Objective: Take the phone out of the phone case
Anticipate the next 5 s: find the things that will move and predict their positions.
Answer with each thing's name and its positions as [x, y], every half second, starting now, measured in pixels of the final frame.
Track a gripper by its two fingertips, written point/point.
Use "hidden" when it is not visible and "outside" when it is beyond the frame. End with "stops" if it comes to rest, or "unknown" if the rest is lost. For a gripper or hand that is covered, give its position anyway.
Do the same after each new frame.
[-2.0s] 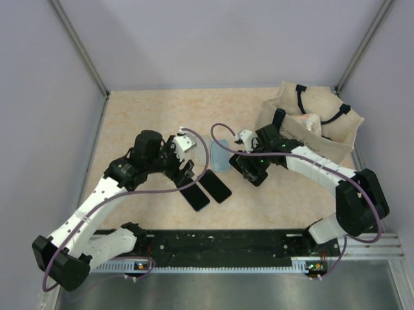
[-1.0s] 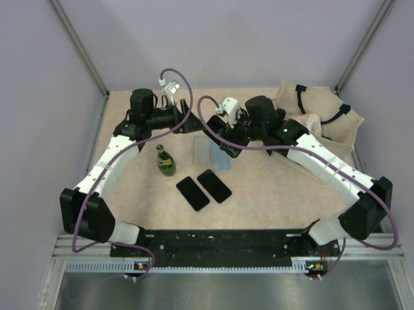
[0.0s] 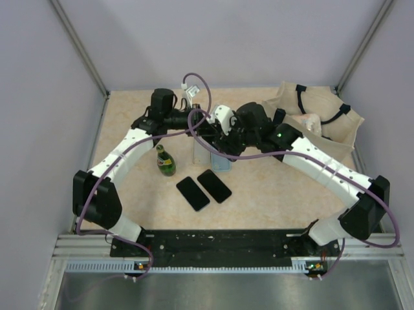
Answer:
black phone in black case: [219, 138] [212, 144] [209, 152] [210, 151] [211, 148] [212, 149] [213, 151] [213, 154] [213, 157] [216, 155] [221, 156]
robot's left gripper: [217, 133]/[218, 133] [207, 136]/[207, 137] [201, 144]/[201, 146] [203, 143]/[204, 145] [205, 140]/[205, 142] [205, 141]/[206, 143] [202, 137]/[206, 149] [205, 135]/[209, 140] [208, 140]/[208, 141] [209, 142]/[210, 142] [212, 143]/[213, 141]
robot's right gripper: [221, 151]/[230, 134] [229, 143]/[240, 123] [229, 152]/[234, 132] [222, 163]/[222, 147] [220, 162]/[219, 151] [218, 158]/[218, 157] [221, 160]/[221, 159] [222, 161]/[222, 159] [222, 163]/[222, 161] [227, 160]/[227, 159] [231, 160]/[232, 158]

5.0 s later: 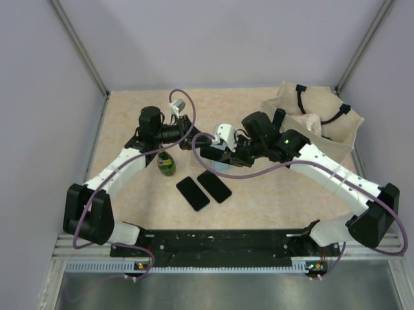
black phone in black case: [222, 156] [218, 154] [219, 151] [218, 152] [217, 158] [217, 163] [216, 168] [217, 170] [220, 171] [218, 160] [218, 159]
robot's left gripper: [212, 143]/[213, 141] [206, 138]/[207, 138] [187, 142]/[190, 156] [201, 156]/[200, 170] [204, 160]/[204, 163] [203, 166]/[202, 170] [202, 174]/[200, 180] [201, 174]/[198, 181] [199, 173]/[197, 178] [194, 152]/[195, 173] [207, 141]/[211, 149]
robot's right gripper: [231, 160]/[232, 158] [225, 158]/[226, 156] [229, 157]/[230, 155] [227, 158]/[227, 156] [227, 160]/[227, 158] [225, 165]/[225, 163] [225, 173]/[225, 171] [226, 176]/[225, 175] [226, 178]/[226, 177] [228, 166]/[228, 164] [229, 164]/[229, 163]

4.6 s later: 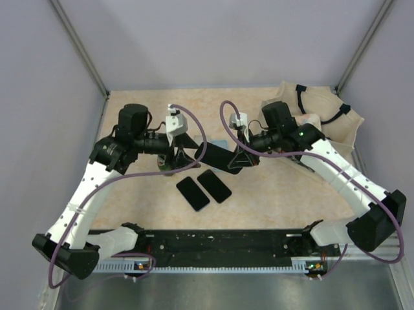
robot's left gripper: [199, 148]/[201, 165] [210, 141]/[213, 148] [214, 146]/[214, 147] [217, 150]/[217, 150] [218, 149]/[218, 149] [204, 130]/[207, 133] [202, 146]/[205, 168] [212, 164]/[212, 167] [209, 170]/[209, 172] [212, 166]/[213, 169] [213, 167]/[213, 169]
robot's right gripper: [228, 165]/[228, 163] [228, 165]/[228, 163] [228, 167]/[228, 165] [234, 167]/[235, 165] [231, 160]/[231, 157] [227, 160]/[228, 158] [228, 160]/[228, 158] [228, 158]/[228, 156] [228, 158]/[230, 140] [230, 146]/[230, 130] [226, 143]/[226, 142]

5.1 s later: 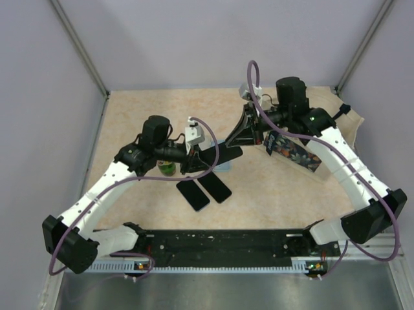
black phone in black case: [219, 155] [214, 159] [210, 159] [211, 160] [211, 159] [215, 157] [217, 148] [215, 140] [215, 140] [214, 141] [215, 147]
robot's left gripper: [212, 165]/[212, 168] [204, 165]/[205, 168] [201, 164]/[201, 167] [199, 165]/[200, 168] [199, 165]/[200, 168] [212, 169]/[212, 173] [205, 158]/[206, 161] [207, 156]/[208, 158] [209, 156]/[209, 159] [209, 157]/[209, 160] [210, 163]/[210, 165]
robot's right gripper: [225, 143]/[225, 142] [223, 148]/[223, 147] [223, 150]/[223, 149] [223, 152]/[222, 151] [222, 149]/[221, 149] [221, 143]/[222, 138] [242, 140]/[245, 125] [238, 150]/[240, 132] [230, 154]/[229, 137] [229, 149]/[228, 141] [229, 153]/[229, 152]

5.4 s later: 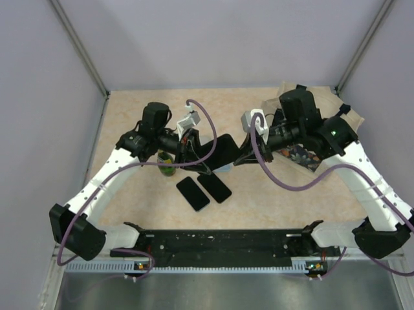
black phone in black case: [217, 153] [219, 158] [220, 164] [220, 170] [224, 168] [225, 164] [226, 160] [219, 159] [220, 154] [214, 148] [213, 149]
robot's left gripper: [214, 169]/[213, 171] [216, 173]/[214, 175] [216, 181]/[214, 183] [215, 187]/[213, 189] [215, 183]/[214, 186] [211, 177]/[211, 179] [211, 175]/[211, 178] [210, 174]/[211, 177] [212, 168]/[212, 170] [209, 161]/[209, 163] [209, 164]/[209, 167]
robot's right gripper: [232, 162]/[232, 160] [233, 170]/[232, 167] [235, 176]/[234, 173] [238, 178]/[237, 175] [240, 172]/[240, 169] [236, 167]/[236, 165] [234, 164]/[234, 162] [229, 160]/[231, 154] [236, 152]/[239, 138] [243, 159]/[244, 142] [234, 152]/[233, 136]

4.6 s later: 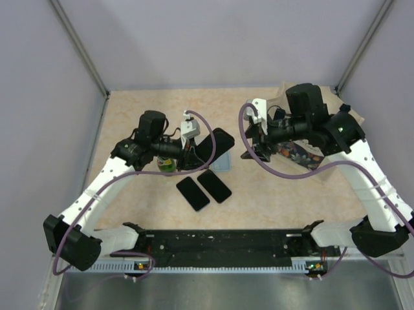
black phone in black case: [213, 147] [213, 149] [212, 150] [212, 152] [212, 152] [211, 154] [210, 155] [216, 158] [217, 157] [220, 164] [221, 167]
robot's left gripper: [209, 163]/[209, 165] [209, 164]/[209, 167] [209, 164]/[209, 167] [208, 167]/[208, 169] [207, 169]/[207, 172] [205, 169]/[206, 171] [202, 166]/[204, 168] [208, 172]/[209, 174] [208, 171]/[209, 174] [212, 152]/[215, 166] [218, 142]/[222, 151]
robot's right gripper: [241, 156]/[242, 138] [233, 153]/[232, 137] [231, 153]/[230, 139] [230, 154]/[228, 140] [228, 155]/[227, 143] [227, 153]/[226, 145] [225, 154]/[224, 147] [220, 162]/[219, 158] [220, 159]/[220, 157] [229, 166]/[228, 165] [229, 167]/[228, 165]

